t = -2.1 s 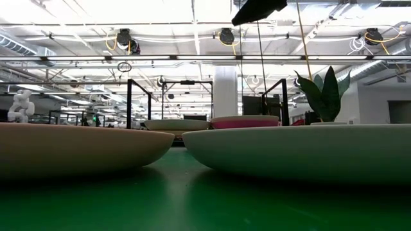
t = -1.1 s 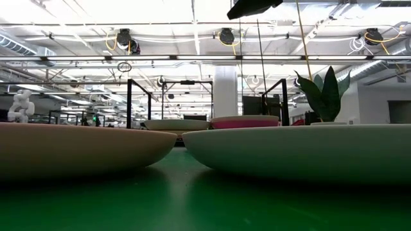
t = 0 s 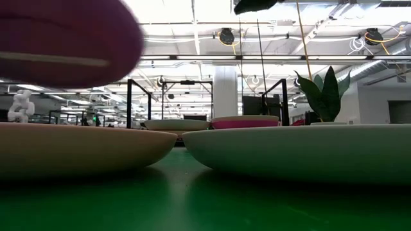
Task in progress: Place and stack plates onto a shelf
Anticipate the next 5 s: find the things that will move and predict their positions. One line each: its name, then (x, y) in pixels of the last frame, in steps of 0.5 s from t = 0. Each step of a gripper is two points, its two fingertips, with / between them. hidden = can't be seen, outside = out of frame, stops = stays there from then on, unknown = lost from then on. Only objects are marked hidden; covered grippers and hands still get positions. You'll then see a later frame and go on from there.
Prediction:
purple plate: (55, 40) (166, 61) (181, 81) (180, 94) (179, 107) (178, 117) (178, 121) stops
robot's left gripper: outside (125, 58)/(124, 59) (166, 82)/(166, 82) (173, 88)/(173, 88) (175, 102)/(175, 102) (174, 116)/(174, 117) (174, 116)/(174, 118) (173, 92)/(172, 95) (136, 54)/(133, 53) (81, 40)/(69, 37) (34, 53)/(15, 48)
robot's right gripper: (237, 9)/(236, 11) outside/(252, 3) outside/(268, 0) outside outside outside outside outside (266, 7)/(263, 14) (312, 39)/(302, 51) outside

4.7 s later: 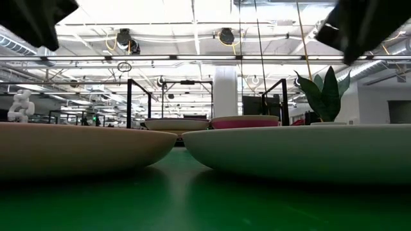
purple plate: hidden hidden hidden hidden hidden (314, 80) (244, 77) (226, 84) (236, 96) (243, 107) (246, 112)
robot's left gripper: (55, 49)/(39, 45) (36, 51)/(18, 46) (41, 41)/(22, 34) (42, 38)/(22, 31) (43, 35)/(24, 28) (45, 29)/(25, 21) (45, 29)/(25, 21) (45, 29)/(25, 21) (28, 23)/(4, 12) (25, 22)/outside (25, 22)/outside
robot's right gripper: (366, 47)/(349, 62) outside outside outside outside (315, 65)/(315, 65) (242, 67)/(242, 67) (228, 82)/(228, 82) (235, 93)/(235, 93) (239, 104)/(239, 104) (242, 108)/(242, 108)

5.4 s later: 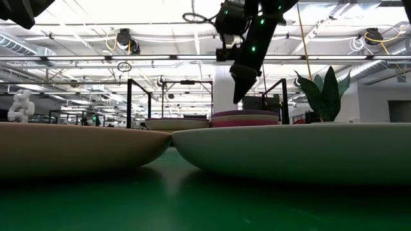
light green plate: hidden hidden hidden hidden hidden (82, 96) (130, 65) (171, 60) (179, 74) (177, 89) (176, 104)
robot's left gripper: (25, 23)/outside (24, 61)/(7, 58) (33, 122)/(20, 127) (34, 138)/(12, 151) (22, 147)/(21, 147) (37, 106)/(37, 106) (102, 53)/(101, 53) (156, 62)/(156, 62) (175, 75)/(175, 75) (175, 102)/(175, 102) (172, 110)/(172, 110)
robot's right gripper: (237, 100)/(238, 99) (229, 64)/(230, 64) (229, 55)/(228, 56) (231, 56)/(230, 57) (232, 55)/(232, 56) (247, 47)/(247, 48) (260, 24)/(260, 25) (265, 18)/(264, 19) (265, 17)/(265, 18) stops

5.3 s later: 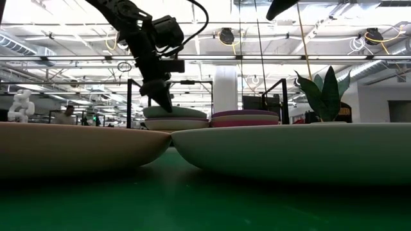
pale grey-green plate: (311, 153) (311, 153) (311, 153) (311, 153) (311, 153) (311, 153) (305, 152) (280, 120) (253, 58) (231, 53) (230, 73)
robot's left gripper: (172, 109)/(171, 111) (176, 105)/(175, 108) (170, 75)/(168, 76) (156, 65)/(150, 64) (148, 57)/(140, 55) (146, 56)/(137, 53) (146, 56)/(138, 53) (147, 55)/(138, 53) (134, 47)/(122, 43) (111, 31)/(93, 23) (93, 20)/(71, 8)
robot's right gripper: (268, 19)/(267, 20) (268, 19)/(267, 20) (267, 15)/(267, 16) (360, 3)/(348, 16) outside outside outside (383, 125)/(382, 125) (305, 44)/(305, 44) (254, 47)/(254, 47) (240, 73)/(240, 73)

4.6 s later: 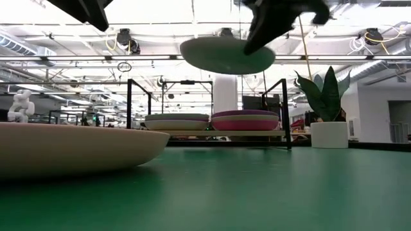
pale grey-green plate: (227, 55) (231, 78) (240, 97) (244, 104) (245, 108) (244, 111) stops
beige plate: (66, 150) (66, 150) (66, 150) (66, 150) (66, 150) (66, 150) (66, 150) (66, 150) (65, 148) (69, 123) (118, 61)
robot's left gripper: (107, 29)/(88, 20) (90, 19)/(68, 6) (81, 13)/outside (84, 12)/outside (85, 11)/outside (82, 12)/outside outside outside outside outside (53, 64)/(52, 64)
robot's right gripper: (247, 53)/(247, 53) (239, 76)/(239, 76) (245, 92)/(245, 91) (250, 102)/(250, 102) (246, 100)/(246, 99) (243, 98)/(242, 95) (242, 56)/(240, 56) (242, 35)/(240, 36) stops

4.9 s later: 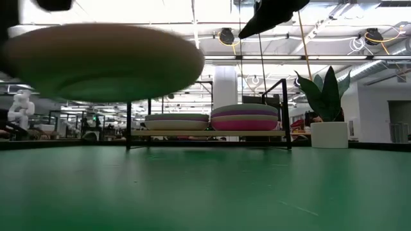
beige plate: (103, 62) (180, 55) (190, 77) (182, 89) (179, 98) (179, 101) (178, 101) (177, 101) (173, 101) (176, 105) (177, 113)
robot's left gripper: (7, 78)/(5, 78) (146, 62)/(146, 62) (174, 81)/(174, 81) (172, 91)/(172, 91) (170, 93)/(169, 94) (169, 93)/(168, 94) (168, 93)/(167, 94) (167, 94)/(166, 95) (170, 95)/(169, 96) (169, 97)/(168, 99) (171, 96)/(169, 99)
robot's right gripper: (242, 35)/(240, 36) (253, 30)/(253, 32) (259, 22)/(259, 23) stops

